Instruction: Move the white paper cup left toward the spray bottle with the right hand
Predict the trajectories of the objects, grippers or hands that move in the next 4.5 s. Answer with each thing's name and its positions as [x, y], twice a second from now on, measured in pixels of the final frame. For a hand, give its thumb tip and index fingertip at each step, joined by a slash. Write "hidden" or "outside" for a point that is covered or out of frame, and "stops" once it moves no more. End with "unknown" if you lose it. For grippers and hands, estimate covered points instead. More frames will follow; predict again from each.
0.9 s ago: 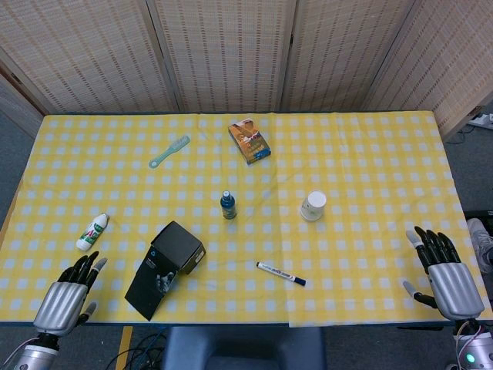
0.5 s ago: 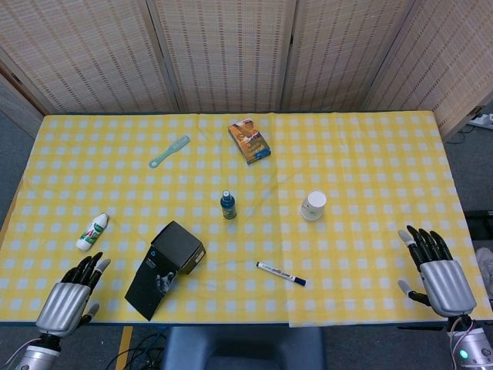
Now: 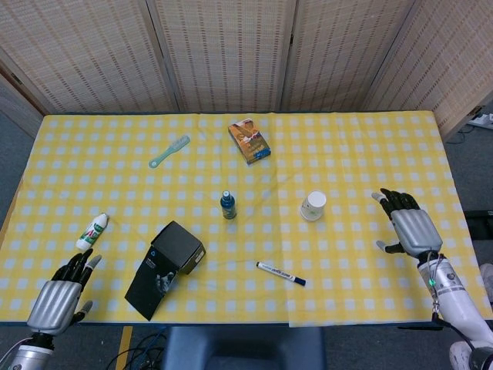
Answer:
white paper cup: [313, 206] [313, 206] [313, 206] [313, 205] [311, 199] [296, 198] [275, 204] [267, 209] stops
left robot hand: [91, 301]/[101, 255] [85, 299]/[94, 252] [84, 299]/[92, 252] [84, 298]/[90, 251] [87, 298]/[95, 252] [89, 299]/[96, 253] [79, 299]/[83, 252] [72, 300]/[73, 252] [79, 300]/[83, 252] [85, 294]/[91, 247]
right robot hand: [377, 242]/[372, 194] [330, 212]/[324, 177] [325, 213]/[316, 183] [321, 212]/[312, 187] [321, 208]/[311, 183] [307, 208]/[296, 181] [283, 213]/[273, 188] [272, 217]/[263, 192] [293, 216]/[280, 166] [384, 261]/[383, 210]

